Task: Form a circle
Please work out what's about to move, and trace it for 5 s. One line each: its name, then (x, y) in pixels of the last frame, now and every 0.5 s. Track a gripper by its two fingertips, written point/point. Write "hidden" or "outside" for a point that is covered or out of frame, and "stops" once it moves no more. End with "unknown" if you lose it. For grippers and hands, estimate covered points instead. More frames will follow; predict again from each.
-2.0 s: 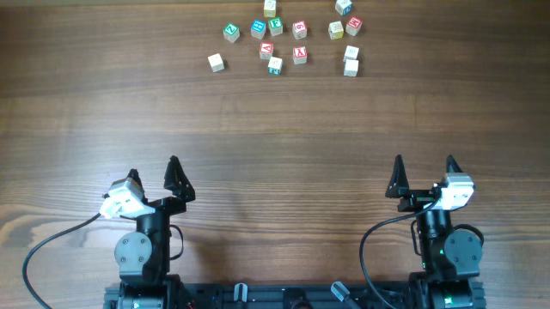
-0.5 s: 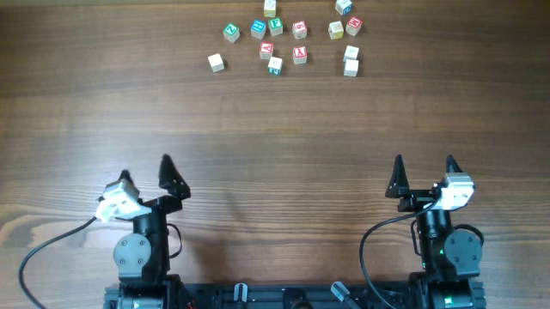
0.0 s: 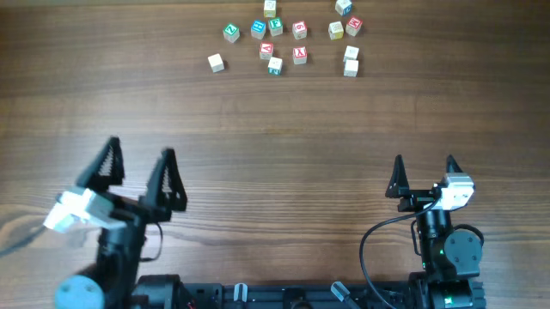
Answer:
robot's left gripper: (113, 131)/(166, 141) outside (217, 11)/(251, 4) (252, 45)/(285, 48) (260, 47)/(284, 49) (260, 42)/(268, 43) (253, 74)/(259, 74) (265, 121)/(271, 120) (267, 118)/(273, 116) (265, 121)/(271, 118) (258, 127)/(276, 115)

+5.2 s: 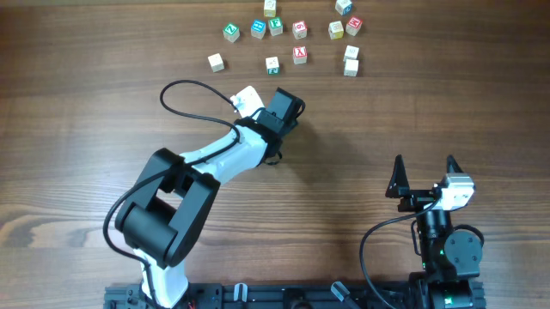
cream wooden block: (216, 63) hidden hidden hidden hidden hidden hidden (263, 163) stops
robot's left gripper: (250, 133)/(282, 113) (202, 76)/(232, 51) (201, 71)/(234, 56) (214, 65)/(227, 61) (199, 95)/(207, 93) (250, 168)/(260, 167) (246, 160)/(284, 157) (244, 114)/(286, 111) (224, 107)/(269, 103) stops
robot's right gripper: (400, 157)/(447, 156) (400, 157)/(447, 156) (400, 157)/(447, 156) (400, 157)/(447, 156) (400, 157)/(447, 156) (391, 160)/(435, 159) (387, 146)/(424, 144) (357, 80)/(394, 88) (328, 69)/(364, 73) (333, 70)/(364, 72) (347, 75)/(357, 76)

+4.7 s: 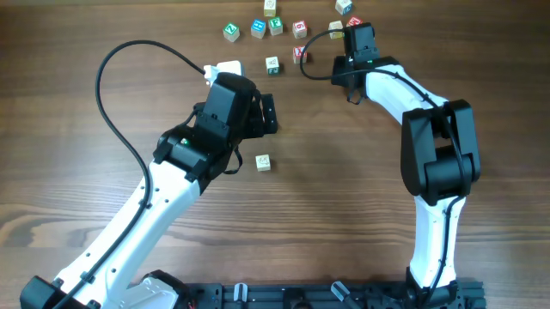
white block with green side: hidden hidden (315, 115) hidden hidden hidden hidden hidden (279, 131) stops
robot's left gripper: (224, 107)/(269, 103) (224, 107)/(269, 103) (182, 108)/(229, 95) (77, 173)/(103, 128) (98, 171)/(125, 132) stops
robot's right gripper: (342, 71)/(356, 72) (337, 79)/(346, 78) (328, 113)/(338, 112) (302, 143)/(310, 140) (277, 148)/(284, 144) (286, 130)/(296, 127) (287, 139)/(295, 136) (282, 144)/(290, 140) (279, 139)/(287, 136) (277, 136)/(285, 132) (277, 135)/(285, 131)

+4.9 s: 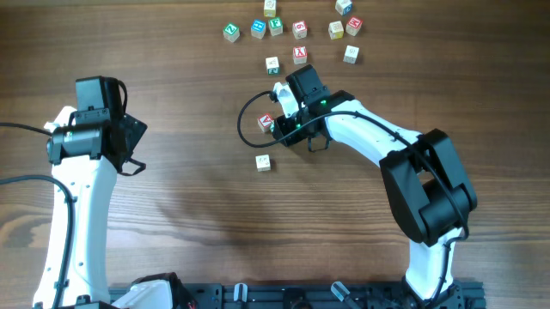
robot's right gripper: (276, 135)/(284, 131) (278, 133)/(287, 130) (279, 133)/(291, 129) (277, 134)/(297, 128) (286, 152)/(310, 145) (308, 148)/(308, 148) (300, 139)/(301, 139) (295, 131)/(295, 131) stops

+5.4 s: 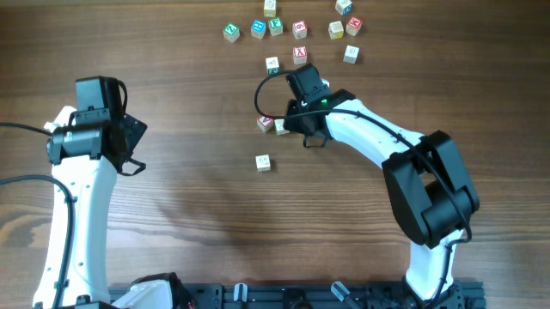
robot's left gripper: (98, 171)/(125, 132) (98, 172)/(125, 132) (98, 171)/(125, 132) (98, 171)/(125, 132) (98, 171)/(125, 132) (98, 172)/(125, 132) (104, 165)/(126, 131) (203, 183)/(240, 169) (250, 169)/(287, 168) (256, 159)/(293, 160) (259, 169)/(266, 169)
robot's right gripper: (298, 122)/(298, 122) (296, 118)/(296, 118) (291, 120)/(292, 120) (290, 121)/(290, 121) (322, 132)/(325, 133) (316, 135)/(346, 147) (315, 135)/(346, 147) (328, 137)/(361, 154) (354, 132)/(385, 154) stops

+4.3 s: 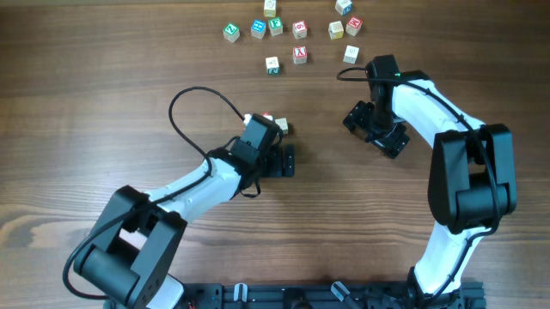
robot's left gripper: (256, 160)/(292, 160) (258, 171)/(270, 171) (257, 150)/(267, 151) (260, 146)/(268, 148) (261, 141)/(272, 144) (263, 137)/(275, 140) (259, 135)/(274, 138) (263, 136)/(270, 137) (264, 134)/(271, 135) (260, 133)/(279, 137) (250, 146)/(281, 153)

